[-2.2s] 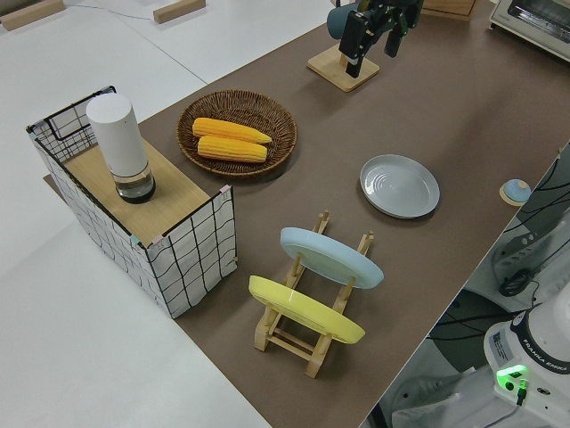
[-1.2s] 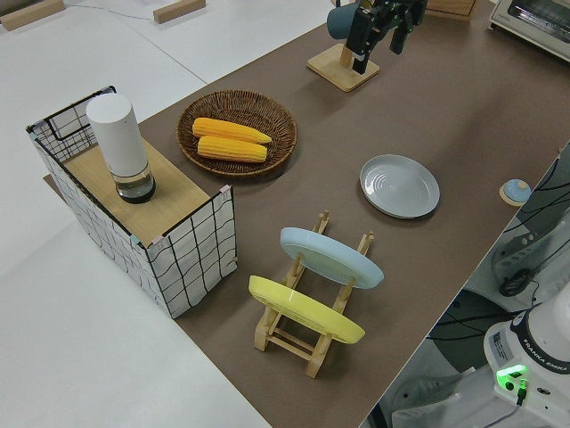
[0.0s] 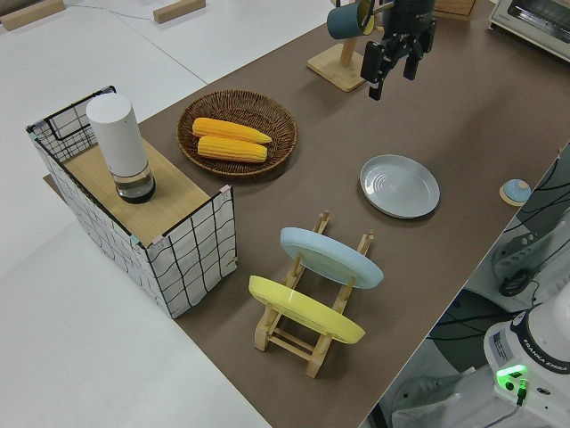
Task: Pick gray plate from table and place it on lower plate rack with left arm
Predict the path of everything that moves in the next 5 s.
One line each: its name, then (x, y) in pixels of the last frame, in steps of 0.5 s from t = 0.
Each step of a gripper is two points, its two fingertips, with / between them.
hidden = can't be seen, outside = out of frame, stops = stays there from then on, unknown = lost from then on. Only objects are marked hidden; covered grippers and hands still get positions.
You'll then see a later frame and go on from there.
gray plate: (400, 186) (400, 186) (400, 186) (400, 186) (400, 186) (400, 186) (400, 186) (399, 185) (401, 178) (407, 152) (412, 134)
black robot gripper: (375, 99)/(409, 79) (373, 133)/(405, 113) (370, 168)/(401, 146) (370, 188)/(398, 166) (369, 199)/(396, 176) (369, 205)/(395, 183) (369, 211)/(393, 189) (373, 207)/(386, 194) (377, 195)/(382, 190) (382, 165)/(387, 160) (386, 145)/(390, 140)

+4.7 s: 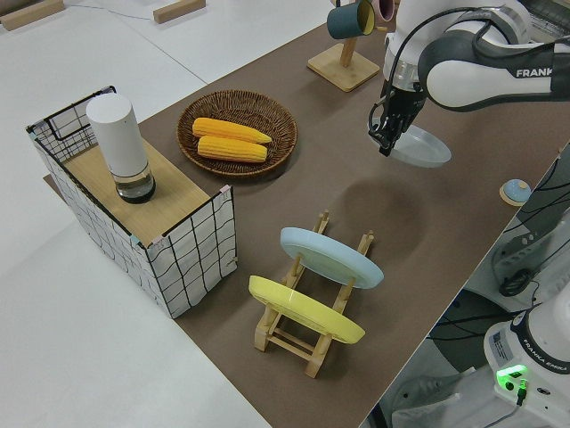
gray plate: (410, 144) (413, 130) (416, 116) (404, 134) (391, 156) (378, 179) (367, 200) (360, 209) (355, 215) (351, 218) (351, 218)
black robot gripper: (384, 155)/(388, 150) (386, 140)/(391, 135) (389, 125)/(393, 120) (380, 134)/(385, 129) (370, 146)/(375, 142) (360, 159)/(365, 154) (352, 180)/(357, 176) (346, 189)/(352, 187) (340, 194)/(348, 194) (335, 194)/(347, 198) (334, 182)/(353, 190)

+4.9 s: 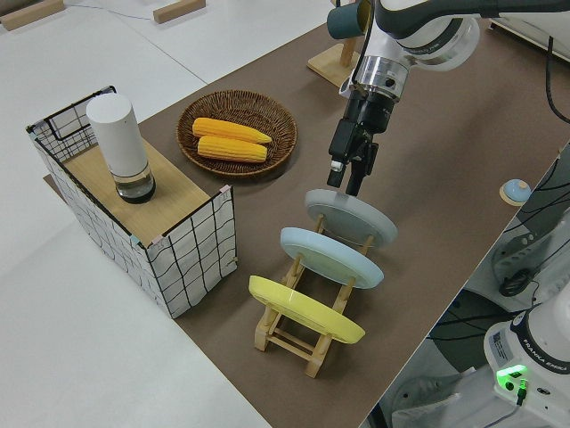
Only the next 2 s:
black robot gripper: (333, 185)/(351, 195) (341, 156)/(364, 154) (349, 127)/(377, 112) (354, 99)/(384, 82) (358, 70)/(392, 51)

